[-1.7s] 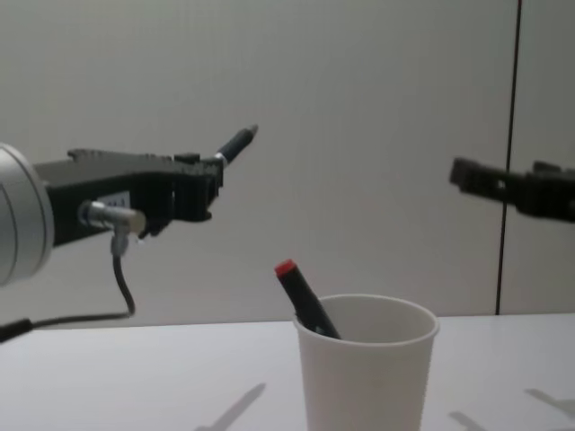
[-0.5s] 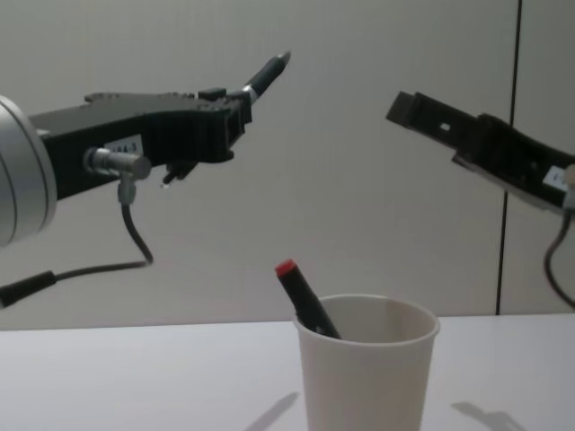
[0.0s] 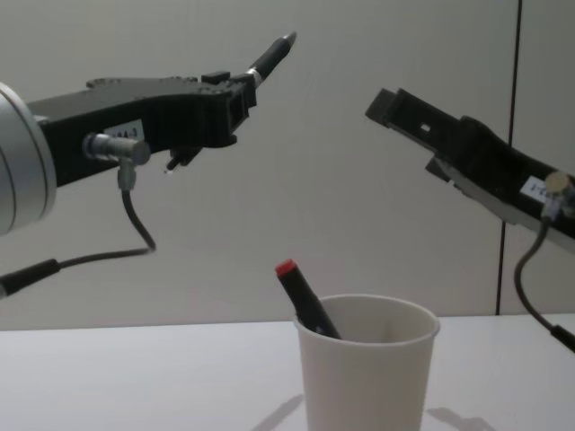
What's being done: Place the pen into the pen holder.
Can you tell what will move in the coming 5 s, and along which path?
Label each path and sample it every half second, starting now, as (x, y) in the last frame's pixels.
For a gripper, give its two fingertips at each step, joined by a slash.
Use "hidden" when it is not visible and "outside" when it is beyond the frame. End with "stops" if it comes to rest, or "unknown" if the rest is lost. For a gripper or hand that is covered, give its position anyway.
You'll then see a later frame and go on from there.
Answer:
black and clear ballpoint pen: (231, 101) (232, 97) (233, 96) (234, 93) (235, 90) (236, 87) stops
right gripper: (372, 105)/(431, 165) (363, 86)/(414, 158) (337, 34)/(372, 134) (303, 16)/(331, 100) (267, 7)/(291, 66) (239, 0)/(260, 35) (242, 0)/(263, 22) (245, 0)/(265, 8) outside outside outside

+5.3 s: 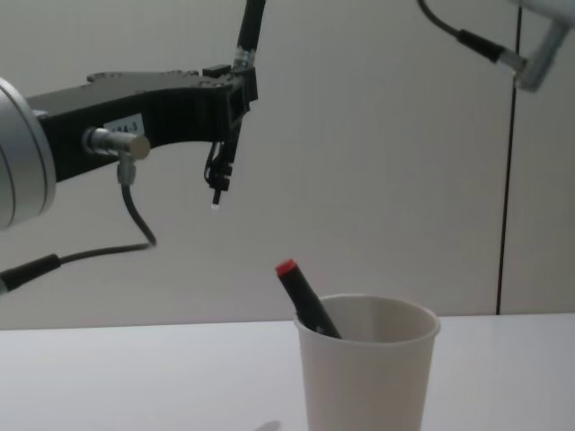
right gripper: outside outside outside outside (190, 0)/(265, 0) (189, 0)/(263, 12) (193, 0)/(267, 16) (207, 0)/(262, 9) (228, 0)/(250, 0) (239, 0)/(247, 0) (239, 0)/(247, 0)

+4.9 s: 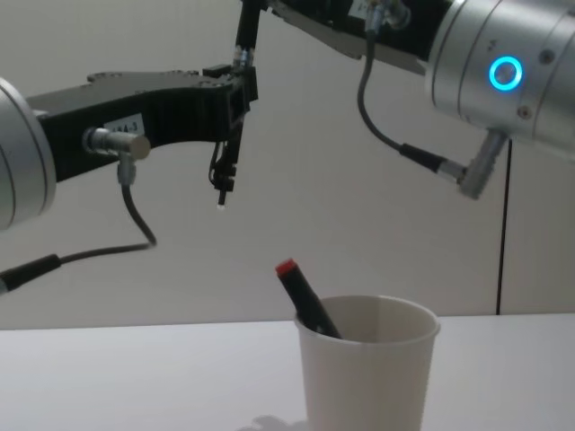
black and clear ballpoint pen: (239, 86) (238, 84) (279, 49) (359, 2) (472, 11) (454, 60) (422, 92) (390, 127) (367, 179) (342, 286) (326, 357)
left gripper: (251, 84)/(231, 79) (269, 84)/(215, 78) (282, 85)/(198, 76) (269, 77)/(164, 63) (156, 28)/(54, 3) (68, 0)/(0, 0) outside outside outside outside outside
right gripper: (239, 0)/(247, 0) (240, 0)/(248, 0) outside outside outside (450, 0)/(456, 0) (419, 0)/(426, 0) (381, 29)/(390, 32) (351, 82)/(360, 84) (339, 106)/(333, 104) (346, 111)/(327, 108)

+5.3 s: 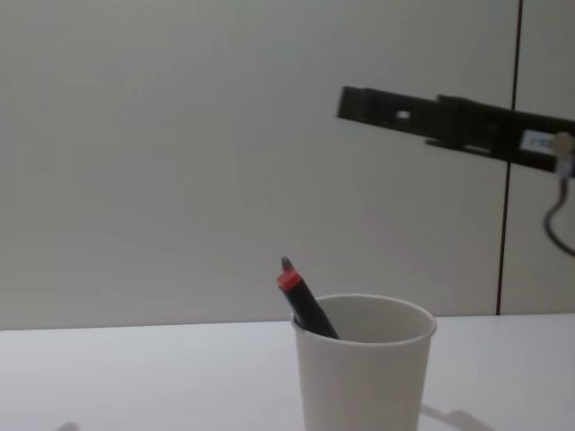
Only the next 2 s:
left gripper: outside outside outside (165, 131)/(74, 98) (222, 181)/(135, 151)

